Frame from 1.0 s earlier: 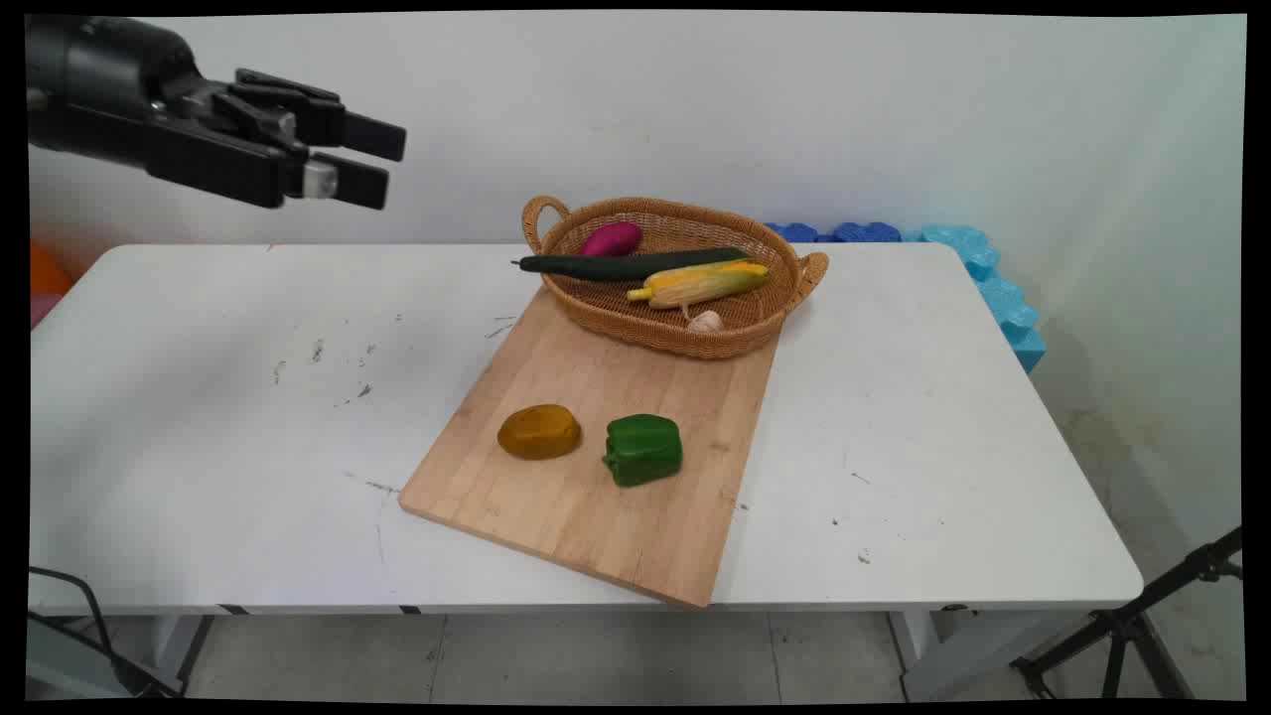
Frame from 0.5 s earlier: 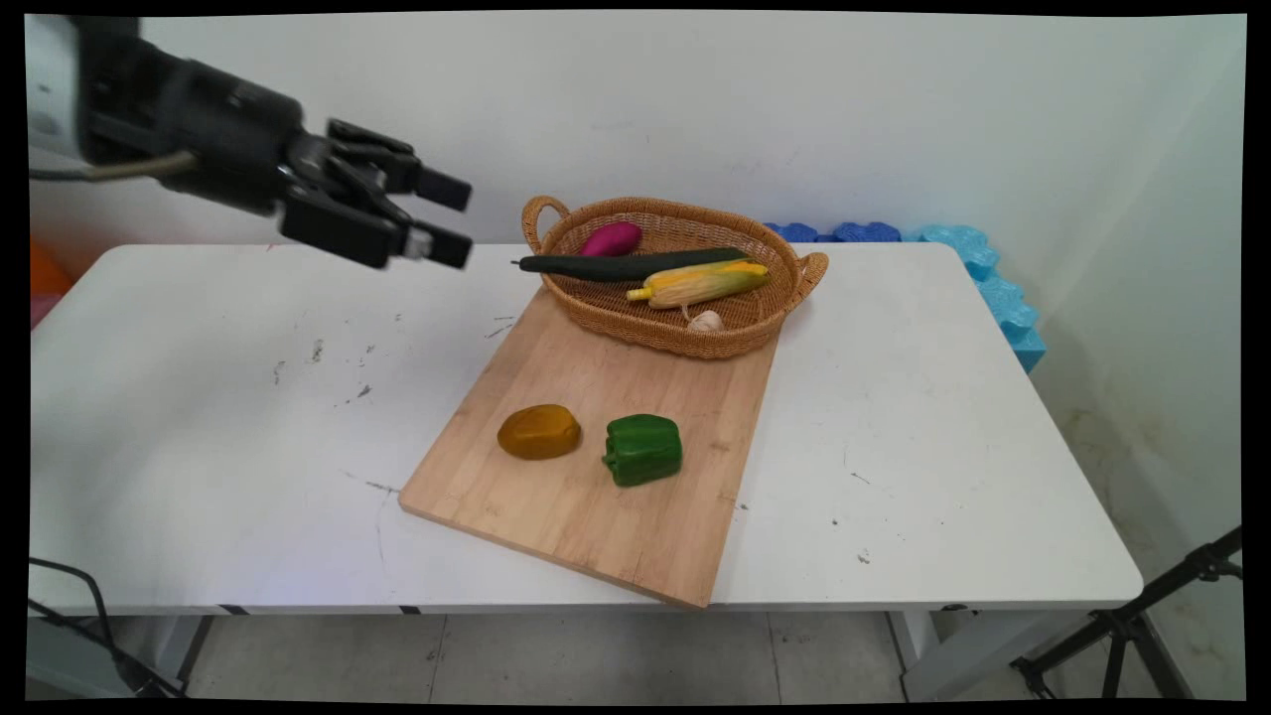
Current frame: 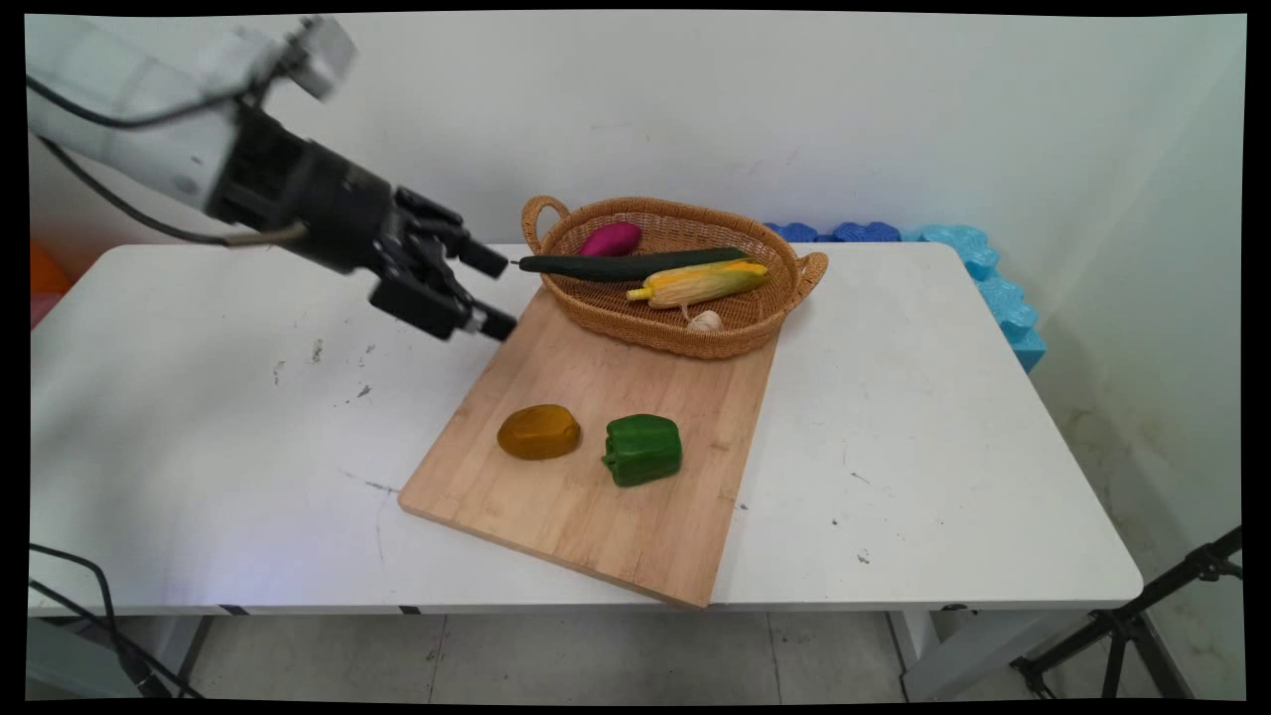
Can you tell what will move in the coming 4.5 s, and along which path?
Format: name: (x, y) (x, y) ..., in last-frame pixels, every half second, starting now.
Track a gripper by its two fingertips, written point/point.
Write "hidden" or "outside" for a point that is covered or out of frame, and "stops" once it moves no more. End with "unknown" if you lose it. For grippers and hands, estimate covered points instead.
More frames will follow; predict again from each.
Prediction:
yellow-brown potato: (538, 431) (538, 431) (538, 431) (538, 430) (535, 416) (528, 370) (584, 266) (653, 224) (712, 244) (745, 268)
black two-finger gripper: (512, 330)/(504, 266) (516, 402)/(503, 339) (520, 438)/(505, 375) (529, 448)/(514, 392) (527, 432)/(515, 393) (518, 386)/(506, 349) (570, 284)/(560, 248) (644, 239)/(630, 206) (706, 258)/(692, 224) (741, 282)/(725, 248)

